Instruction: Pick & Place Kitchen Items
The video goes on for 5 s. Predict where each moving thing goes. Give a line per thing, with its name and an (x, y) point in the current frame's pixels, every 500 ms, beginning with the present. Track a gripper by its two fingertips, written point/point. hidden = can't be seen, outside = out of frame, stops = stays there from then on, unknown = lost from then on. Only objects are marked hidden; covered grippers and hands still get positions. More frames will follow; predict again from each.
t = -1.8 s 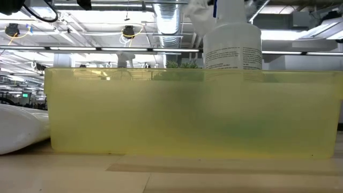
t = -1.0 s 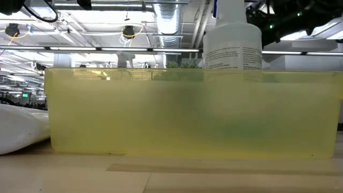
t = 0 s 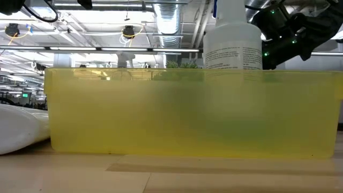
robot's left gripper: outside outside outside outside (112, 30)/(111, 29) (79, 60)/(73, 56) (30, 97)/(15, 100) (18, 112)/outside (16, 115)/outside outside outside
robot's right gripper: (217, 82)/(217, 82) (218, 85)/(219, 86) (216, 73)/(221, 78) (229, 46)/(232, 55) (241, 24)/(240, 37) (246, 18)/(243, 32) stops

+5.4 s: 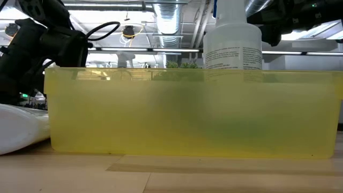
green leaf: hidden hidden hidden (47, 95) (76, 58) hidden hidden hidden hidden hidden hidden
robot's left gripper: outside (6, 131)/(6, 131) (18, 124)/(18, 124) (46, 101)/(46, 101) (81, 59)/(81, 59) (95, 3)/(95, 3) outside outside outside outside outside
robot's right gripper: (246, 21)/(243, 34) (246, 21)/(243, 33) (246, 20)/(243, 33) (246, 20)/(243, 33) (246, 22)/(244, 34) (246, 21)/(243, 34) (245, 4)/(243, 18) outside/(243, 10) outside outside outside

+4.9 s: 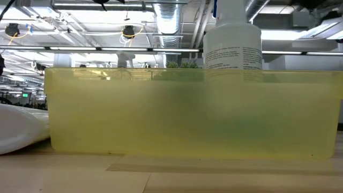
robot's right gripper: outside outside outside outside outside outside outside (236, 19)/(236, 19) (226, 43)/(226, 43) (228, 50)/(228, 50) (230, 72)/(230, 72)

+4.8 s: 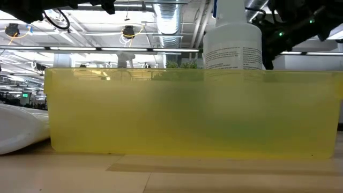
robot's left gripper: outside outside outside outside outside (140, 15)/(139, 12) (138, 12)/(142, 12) (126, 10)/(131, 9) outside outside outside
robot's right gripper: (231, 64)/(231, 64) (227, 76)/(227, 76) (226, 74)/(227, 76) (223, 68)/(228, 75) (225, 48)/(229, 56) (235, 37)/(237, 47) (234, 38)/(238, 42) (241, 15)/(245, 21) outside outside outside

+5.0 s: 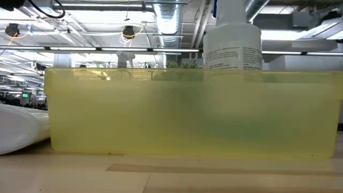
flat white plastic bottle: (20, 128) (20, 128) (20, 128) (20, 128) (20, 128) (20, 128) (22, 126) (29, 123) (33, 122) stops
robot's left gripper: outside outside (128, 2)/(132, 1) (128, 18)/(129, 14) (87, 51)/(79, 39) (66, 88)/(51, 83) (62, 120)/(46, 122) (59, 107)/(51, 110) (69, 90)/(72, 85) (47, 105)/(64, 97) (48, 118)/(72, 111)

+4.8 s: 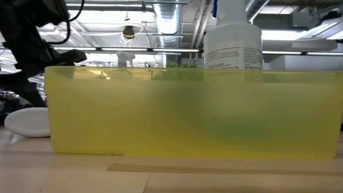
flat white plastic bottle: (34, 122) (31, 121) (29, 120) (29, 117) (30, 105) (39, 93) (52, 78) (66, 58) (81, 36) (101, 23) (131, 25)
robot's left gripper: (48, 111)/(72, 102) (52, 124)/(72, 118) (54, 126)/(65, 123) (61, 124)/(69, 122) (81, 102)/(86, 98) (89, 68)/(91, 63) (91, 44)/(93, 39) (99, 17)/(99, 11) outside outside outside

